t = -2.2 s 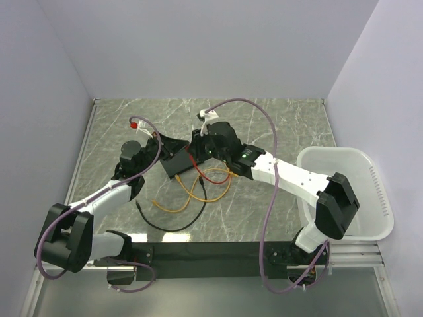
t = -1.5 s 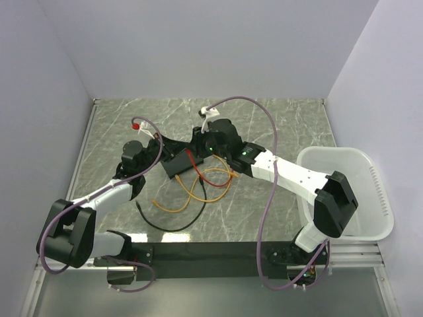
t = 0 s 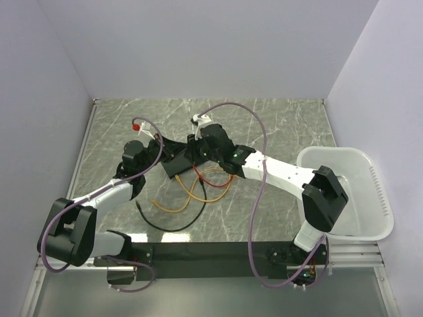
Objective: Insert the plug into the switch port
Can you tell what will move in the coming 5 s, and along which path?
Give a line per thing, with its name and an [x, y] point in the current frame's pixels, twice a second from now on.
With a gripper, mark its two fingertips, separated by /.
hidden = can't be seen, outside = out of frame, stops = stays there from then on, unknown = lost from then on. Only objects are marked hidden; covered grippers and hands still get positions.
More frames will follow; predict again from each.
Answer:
red network cable: [215, 170] [215, 170] [215, 170] [218, 171] [222, 173] [225, 177] [226, 180] [222, 180] stops
robot's left gripper: [188, 144]/[188, 144] [188, 144]/[188, 144] [188, 145]/[188, 144] [187, 146]/[189, 144] [167, 144]/[178, 135] [155, 145]/[167, 135] [165, 143]/[174, 135] [172, 146]/[179, 140] [174, 145]/[181, 140] stops
robot's right gripper: [185, 155]/[189, 154] [184, 155]/[189, 153] [186, 153]/[188, 152] [186, 153]/[188, 152] [191, 164]/[193, 163] [194, 171]/[195, 170] [192, 181]/[194, 180] [186, 179]/[187, 179] stops

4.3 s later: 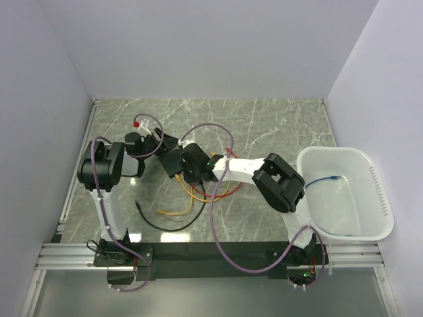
black network switch: [181, 159] [180, 159] [180, 158] [180, 157] [180, 157] [180, 157] [179, 157] [177, 157] [171, 160] [166, 163] [166, 163]
red network cable: [221, 180] [221, 179] [221, 178] [220, 175] [219, 174] [219, 173] [217, 172] [216, 171] [210, 172] [206, 175] [206, 174]
yellow network cable: [209, 184] [209, 184] [210, 182] [211, 182] [211, 182] [211, 181] [210, 180] [208, 180] [204, 182] [199, 186] [199, 185]
robot's right gripper: [186, 179]/[187, 178] [186, 177]/[187, 177] [186, 175]/[188, 175] [186, 173]/[187, 172] [186, 173]/[188, 172] [186, 172]/[188, 171] [185, 170]/[186, 169] [182, 171]/[184, 170] [175, 176]/[176, 175] [171, 178]/[172, 177] [172, 173]/[177, 170]

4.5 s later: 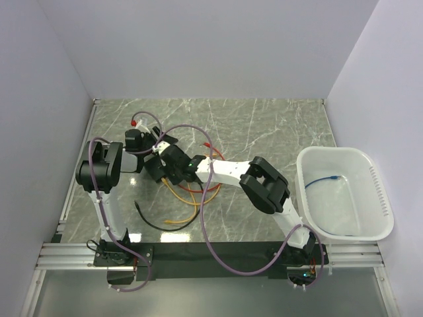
yellow network cable: [190, 190] [190, 189] [190, 189] [190, 189] [190, 189] [190, 189] [190, 189] [190, 189] [190, 187] [193, 183] [194, 181]
black network cable: [176, 212] [176, 212] [176, 212] [176, 212] [176, 212] [176, 212] [176, 212] [178, 210] [186, 202] [203, 193] [210, 187]
robot's left gripper: [171, 145]/[177, 140] [168, 146]/[175, 140] [165, 147]/[172, 140] [148, 136]/[156, 128] [133, 137]/[142, 130] [115, 137]/[124, 128] [109, 140]/[118, 130] [109, 140]/[118, 130] [111, 139]/[119, 130] [132, 134]/[140, 129] [167, 131]/[171, 131]
robot's right gripper: [171, 178]/[172, 177] [172, 172]/[177, 168] [172, 165]/[179, 160] [160, 190]/[166, 184] [163, 205]/[169, 197] [144, 208]/[151, 200] [139, 213]/[146, 206] [136, 209]/[143, 202] [146, 207]/[146, 207] [172, 187]/[172, 187] [183, 180]/[183, 180]

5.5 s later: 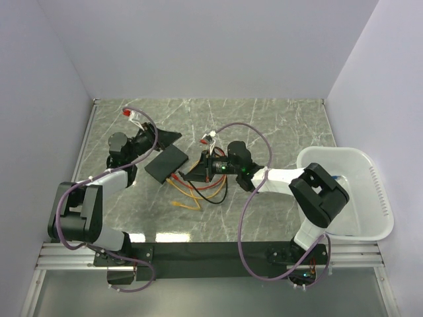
black network cable: [211, 183] [214, 182] [220, 179] [226, 177] [227, 176] [227, 176] [227, 176] [226, 177] [222, 175] [218, 173] [218, 174]
robot's left gripper: [177, 133]/[181, 134] [178, 133]/[182, 132] [191, 134]/[197, 132] [205, 148]/[212, 147] [209, 151]/[214, 149] [208, 149]/[212, 148] [209, 147]/[211, 147] [210, 147]/[211, 147] [202, 142]/[203, 142] [207, 141]/[208, 142] [211, 142]/[211, 143]
robot's right gripper: [184, 177]/[184, 177] [187, 174]/[187, 174] [207, 161]/[207, 161] [210, 159]/[210, 159] [210, 158]/[210, 158] [210, 159]/[210, 159] [210, 159]/[210, 159] [207, 160]/[214, 158] [219, 154]/[226, 152] [211, 163]/[212, 163] [211, 163]/[211, 164]

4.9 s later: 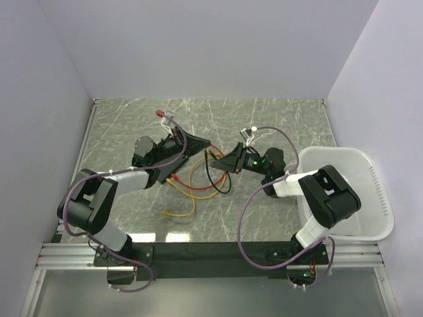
black network cable: [218, 174] [221, 176] [221, 176] [221, 176] [211, 173] [211, 179] stops
robot's left gripper: [210, 142]/[210, 143] [216, 147]/[217, 148] [218, 148]/[218, 148] [211, 142]/[215, 145] [164, 126]/[171, 124] [152, 131]/[158, 127] [156, 135]/[161, 131] [159, 139]/[164, 135] [162, 140]/[167, 136] stops
robot's right gripper: [211, 163]/[211, 164] [211, 162]/[212, 162] [212, 161]/[212, 161] [213, 159]/[213, 159] [191, 151]/[192, 151] [185, 169]/[186, 168] [184, 174]/[185, 174] [183, 175]/[184, 174] stops

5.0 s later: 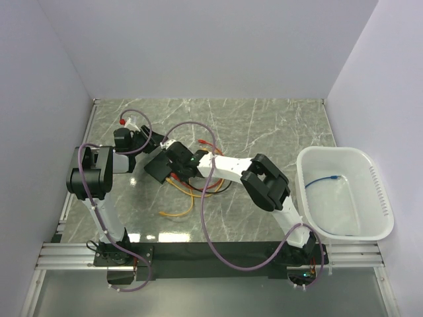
robot's left gripper: [163, 141]/[167, 137] [164, 142]/[168, 139] [165, 142]/[169, 139] [164, 141]/[168, 137] [164, 141]/[168, 137] [165, 141]/[169, 137] [155, 148]/[160, 143] [156, 148]/[162, 143] [158, 146]/[163, 142] [160, 145]/[165, 141] [164, 142]/[168, 139]

